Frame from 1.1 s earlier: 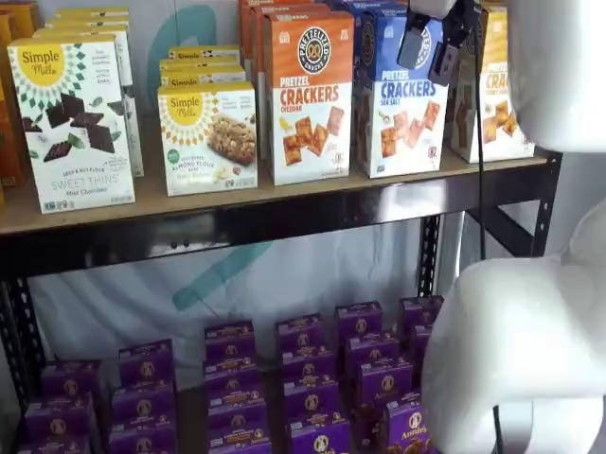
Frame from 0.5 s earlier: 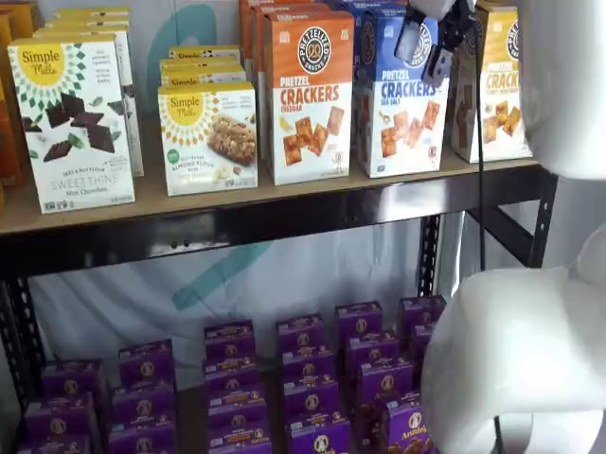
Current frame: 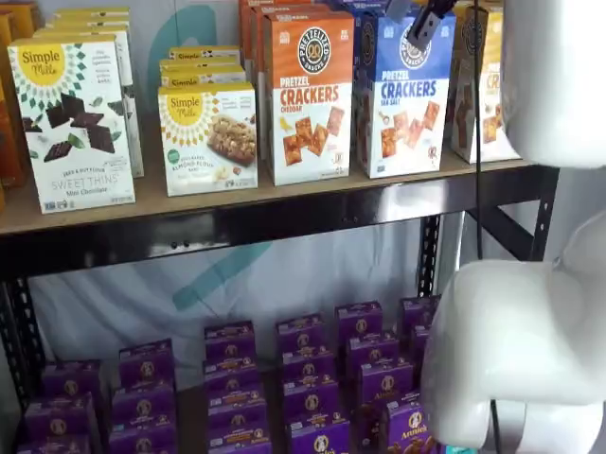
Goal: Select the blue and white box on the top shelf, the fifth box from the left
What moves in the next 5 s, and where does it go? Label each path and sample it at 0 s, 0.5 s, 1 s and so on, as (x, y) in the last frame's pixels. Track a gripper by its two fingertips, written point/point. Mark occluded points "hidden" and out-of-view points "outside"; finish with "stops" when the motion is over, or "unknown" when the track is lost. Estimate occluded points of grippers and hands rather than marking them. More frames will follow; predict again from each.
robot gripper: (393, 19)/(417, 46) (391, 4)/(408, 31) (393, 8)/(407, 33) (397, 16)/(409, 39) (401, 23)/(412, 43) (403, 29)/(416, 46) (405, 34)/(419, 49) (406, 43)/(420, 57) (406, 52)/(419, 64) stops

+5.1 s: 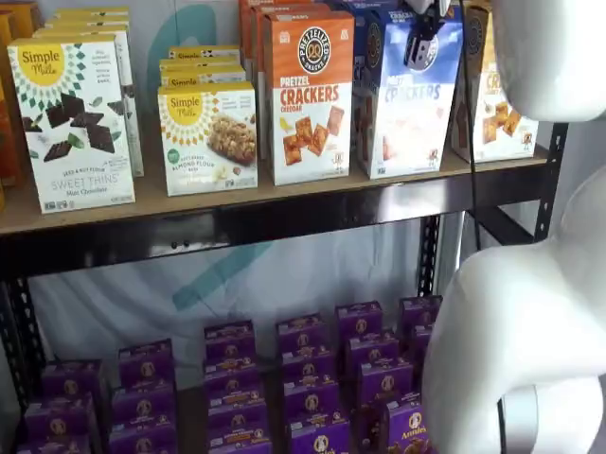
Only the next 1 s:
blue and white pretzel crackers box: (410, 94) (415, 93) (424, 104)
robot gripper: (404, 56)/(417, 66) (408, 55)/(420, 66) (420, 63)/(433, 75)

